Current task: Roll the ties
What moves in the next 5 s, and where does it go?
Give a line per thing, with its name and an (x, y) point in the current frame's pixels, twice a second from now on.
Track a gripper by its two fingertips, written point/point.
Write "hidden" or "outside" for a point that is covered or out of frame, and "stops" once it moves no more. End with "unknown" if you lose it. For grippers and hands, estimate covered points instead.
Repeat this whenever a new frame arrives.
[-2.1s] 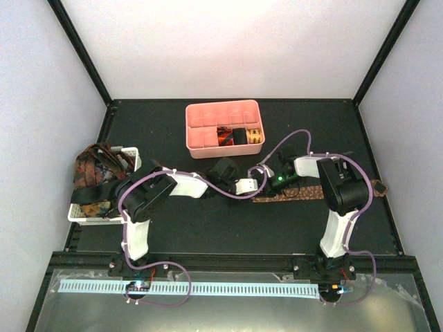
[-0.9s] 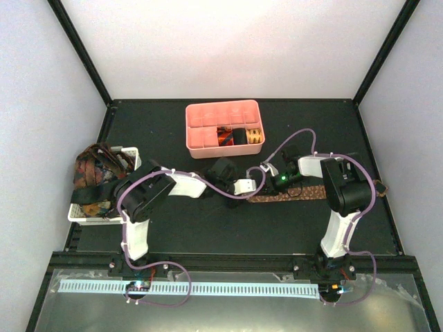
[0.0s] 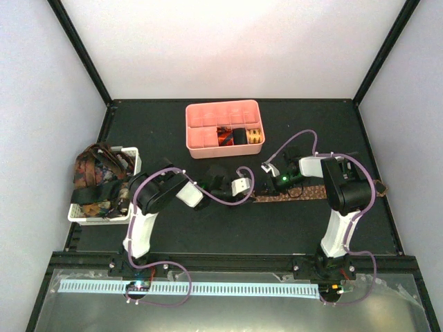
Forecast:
right gripper: (255, 194)/(255, 192) (258, 195)/(258, 192) (262, 194)/(261, 190) (261, 195)/(260, 192) (262, 196)/(262, 193) (264, 196)/(263, 193) (265, 197)/(264, 193) (263, 197)/(262, 193) (264, 197)/(262, 193) (273, 192)/(271, 188) (274, 191)/(272, 187)

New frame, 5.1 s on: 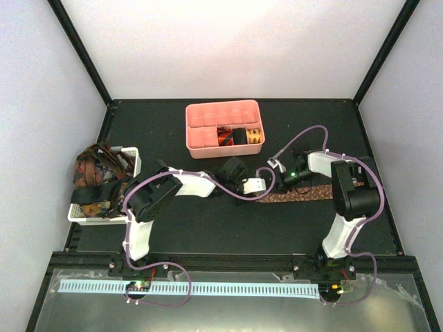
left gripper: (260, 199)/(260, 192) (250, 205)/(252, 189) (243, 208)/(244, 186) (248, 205)/(249, 189) (253, 202)/(253, 192) (244, 206)/(246, 190) (249, 202)/(248, 191) (251, 202)/(251, 193) stops
right gripper: (273, 192)/(271, 187) (265, 195)/(264, 192) (261, 196)/(260, 193) (260, 196)/(259, 193) (259, 197)/(258, 193) (256, 197)/(255, 194) (255, 196)/(255, 194) (262, 193)/(260, 189) (269, 190)/(267, 185) (265, 194)/(263, 189) (265, 195)/(263, 190)

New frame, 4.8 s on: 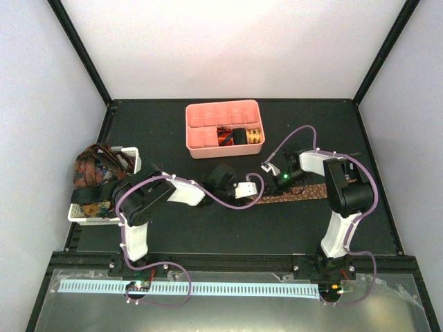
left gripper: (254, 202)/(254, 194) (254, 202)/(254, 194) (251, 203)/(252, 193) (252, 198)/(247, 186) (250, 203)/(246, 186) (248, 208)/(246, 186) (254, 204)/(252, 189) (257, 200)/(256, 191) (254, 199)/(254, 190) (253, 201)/(253, 189) (251, 206)/(250, 185)

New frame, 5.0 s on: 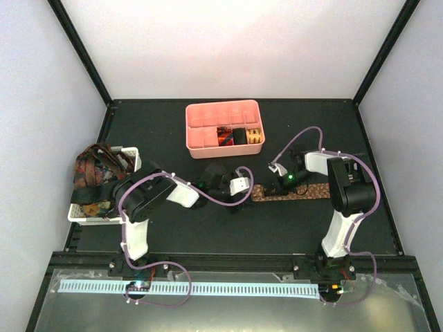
left gripper: (251, 205)/(250, 185) (259, 203)/(258, 187) (261, 199)/(261, 189) (260, 197)/(260, 189) (260, 197)/(260, 189) (253, 200)/(255, 188) (248, 203)/(249, 186) (252, 202)/(252, 187) (257, 198)/(256, 190) (255, 198)/(255, 189) (253, 201)/(254, 188)

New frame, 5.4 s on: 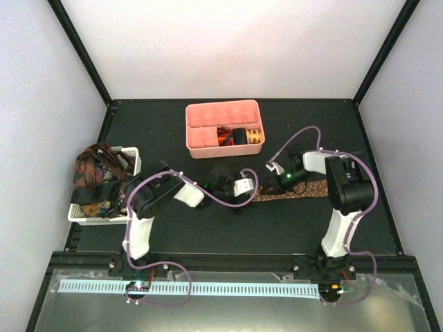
left gripper: (251, 204)/(253, 186) (259, 198)/(259, 187) (256, 198)/(256, 189) (255, 199)/(255, 188) (250, 205)/(251, 185) (261, 202)/(260, 184) (263, 198)/(262, 186) (258, 200)/(258, 188) (250, 204)/(249, 187) (256, 199)/(255, 187) (255, 198)/(255, 188)

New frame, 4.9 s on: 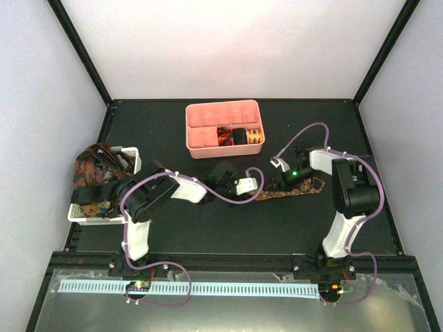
brown floral tie: (288, 188) (289, 187) (289, 187) (288, 187) (287, 188) (284, 189) (284, 189) (284, 189) (284, 188) (281, 189) (278, 191)

